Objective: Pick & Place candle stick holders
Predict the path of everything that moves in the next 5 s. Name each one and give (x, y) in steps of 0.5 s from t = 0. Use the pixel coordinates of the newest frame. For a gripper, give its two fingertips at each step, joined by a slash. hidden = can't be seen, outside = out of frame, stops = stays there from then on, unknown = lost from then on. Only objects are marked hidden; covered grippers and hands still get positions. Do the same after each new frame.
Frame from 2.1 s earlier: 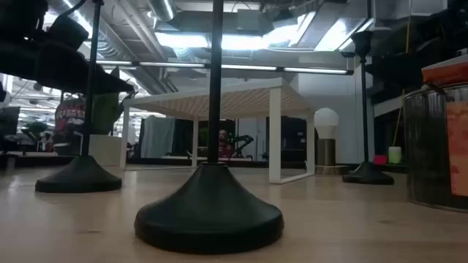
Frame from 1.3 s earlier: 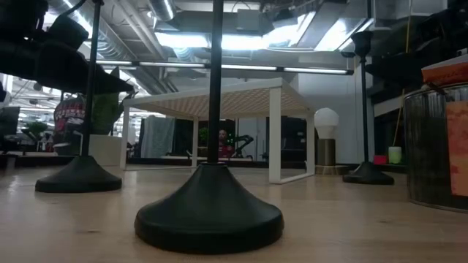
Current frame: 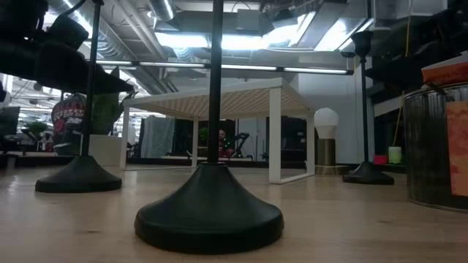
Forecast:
black candlestick holder: (366, 111) (366, 111) (380, 112) (380, 111) (371, 111) (366, 111) (364, 111) (364, 106) (360, 78) (355, 43) (347, 27)
robot's right gripper: (372, 46)/(362, 52) (363, 30)/(352, 38) (405, 10)/(380, 21) (393, 29)/(372, 39) (369, 50)/(355, 58) (365, 62)/(357, 67) (356, 67)/(353, 69) (353, 69)/(352, 70) (350, 44)/(349, 44) outside/(344, 0) outside

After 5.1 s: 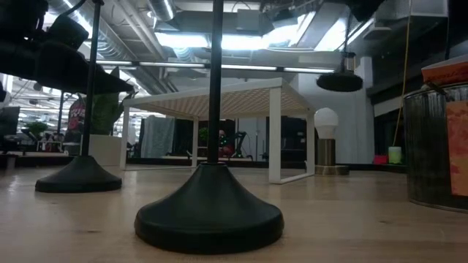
black candlestick holder: (346, 26) (316, 31) (276, 31) (256, 45) (241, 53) (220, 51) (212, 54) (210, 58) (208, 59) stops
robot's right gripper: outside outside outside (250, 4)/(250, 5) (240, 17)/(240, 18) (216, 17)/(217, 17) (203, 30)/(203, 30) (204, 47)/(204, 48) (203, 41)/(203, 42) stops

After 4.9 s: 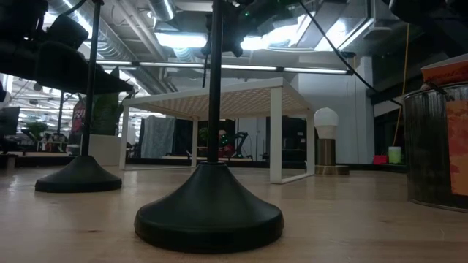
robot's right gripper: (201, 42)/(201, 42) (198, 44)/(199, 45) (197, 39)/(201, 45) (207, 41)/(211, 50) (223, 25)/(226, 36) (239, 21)/(240, 34) (248, 16)/(247, 31) (248, 3)/(247, 19) outside/(240, 6) outside outside

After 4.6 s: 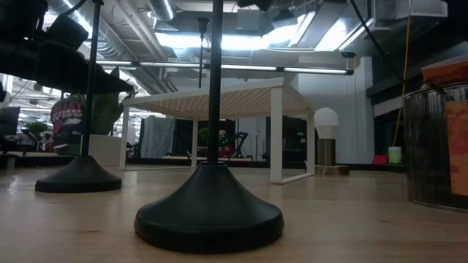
black candlestick holder: (213, 124) (213, 124) (213, 124) (213, 124) (213, 124) (213, 124) (213, 124) (213, 124) (209, 117) (219, 73) (214, 47)

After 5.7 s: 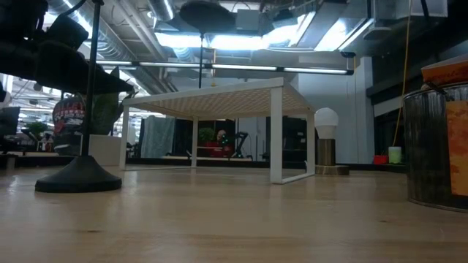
black candlestick holder: (207, 10) (216, 22) (230, 35) (236, 47) (238, 51) stops
robot's right gripper: outside outside outside (229, 30)/(229, 30) (232, 38)/(233, 38) (232, 38)/(235, 43) (250, 28)/(255, 41) (262, 11)/(266, 26) outside outside outside

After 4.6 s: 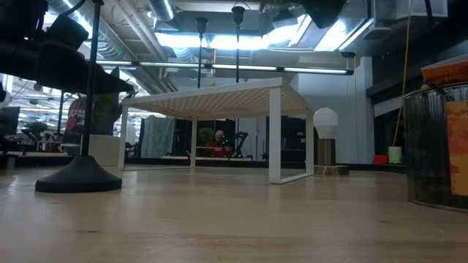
black candlestick holder: (88, 95) (88, 95) (88, 95) (88, 95) (88, 95) (88, 95) (88, 95) (81, 90) (73, 67) (141, 42) (208, 17)
robot's right gripper: outside outside outside outside outside outside/(114, 6) outside/(103, 22) outside outside outside outside

